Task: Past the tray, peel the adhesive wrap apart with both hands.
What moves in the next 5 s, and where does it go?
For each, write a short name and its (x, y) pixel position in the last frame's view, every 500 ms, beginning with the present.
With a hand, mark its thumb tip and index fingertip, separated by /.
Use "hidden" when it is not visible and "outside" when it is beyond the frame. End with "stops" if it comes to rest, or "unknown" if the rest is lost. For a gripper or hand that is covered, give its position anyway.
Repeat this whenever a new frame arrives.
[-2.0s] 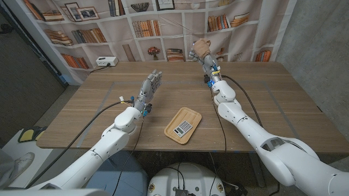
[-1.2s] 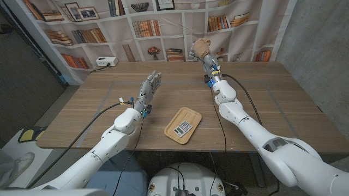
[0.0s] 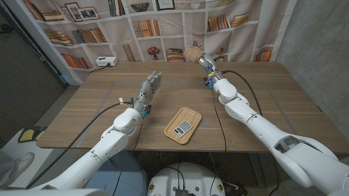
tan adhesive wrap: (193, 54) (191, 57) (189, 59) (188, 60) (187, 59) (186, 58) (185, 58) (184, 58) (183, 59) (182, 60) (181, 62)
left hand: (155, 71)/(161, 73) (156, 71)/(161, 73) (156, 71)/(162, 73) (157, 70)/(163, 72) (160, 70)/(165, 71) (163, 70)/(167, 70) (165, 70)/(169, 68) (167, 71)/(167, 65) (169, 72)/(168, 64) (172, 72)/(170, 64) (174, 73)/(171, 63)
right hand: (190, 59)/(188, 52) (189, 61)/(185, 54) (187, 63)/(184, 56) (187, 64)/(183, 56) (186, 64)/(182, 55) (186, 64)/(181, 55) (185, 65)/(180, 54) (185, 67)/(179, 54) (184, 69)/(178, 56) (183, 70)/(177, 57) (182, 71)/(176, 59)

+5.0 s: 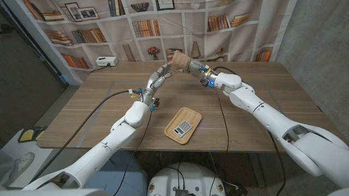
tan adhesive wrap: (181, 62) (178, 63) (176, 64) (175, 64) (174, 64) (174, 65) (173, 66) (173, 66) stops
left hand: (174, 73)/(171, 63) (175, 73)/(172, 64) (176, 73)/(171, 65) (176, 74)/(171, 66) (176, 75)/(171, 66) (174, 75)/(170, 68) (172, 75)/(169, 69) (172, 76)/(169, 69) (171, 76)/(169, 69) (171, 76)/(170, 69) (175, 76)/(173, 72)
right hand: (182, 71)/(176, 59) (180, 72)/(174, 60) (179, 73)/(172, 61) (178, 74)/(171, 62) (177, 74)/(170, 62) (176, 75)/(169, 63) (176, 75)/(168, 64) (176, 75)/(169, 65) (176, 76)/(169, 65) (177, 76)/(170, 65) (179, 76)/(171, 64)

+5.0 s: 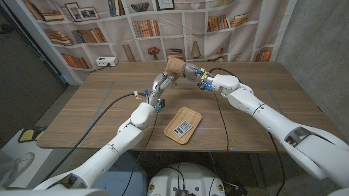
left hand: (175, 76)/(173, 72) (177, 76)/(175, 73) (177, 76)/(175, 73) (177, 75)/(174, 73) (175, 76)/(172, 73) (172, 77)/(170, 74) (168, 79)/(166, 76) (162, 79)/(160, 76) (158, 79)/(155, 76) (154, 79)/(151, 77) (146, 81)/(144, 79)
right hand: (179, 76)/(171, 64) (181, 75)/(173, 64) (183, 74)/(175, 63) (184, 73)/(177, 61) (186, 72)/(180, 59) (188, 71)/(183, 57) (188, 69)/(185, 56) (187, 68)/(186, 55) (192, 67)/(190, 53) (196, 65)/(196, 52) (200, 64)/(201, 52)

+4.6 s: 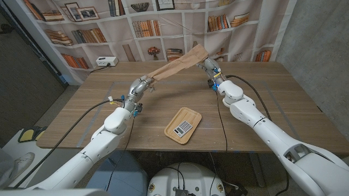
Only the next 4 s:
tan adhesive wrap: (181, 63) (179, 64) (177, 66) (176, 68) (174, 68) (174, 70) stops
left hand: (153, 79)/(150, 77) (145, 82)/(142, 80) (137, 84)/(134, 82) (131, 87)/(129, 84) (126, 89)/(123, 86) (122, 90)/(119, 87) (119, 91)/(117, 89) stops
right hand: (197, 64)/(197, 52) (201, 64)/(202, 52) (205, 64)/(206, 52) (209, 63)/(210, 51) (213, 62)/(213, 51) (215, 62)/(215, 51) (216, 62)/(217, 51) stops

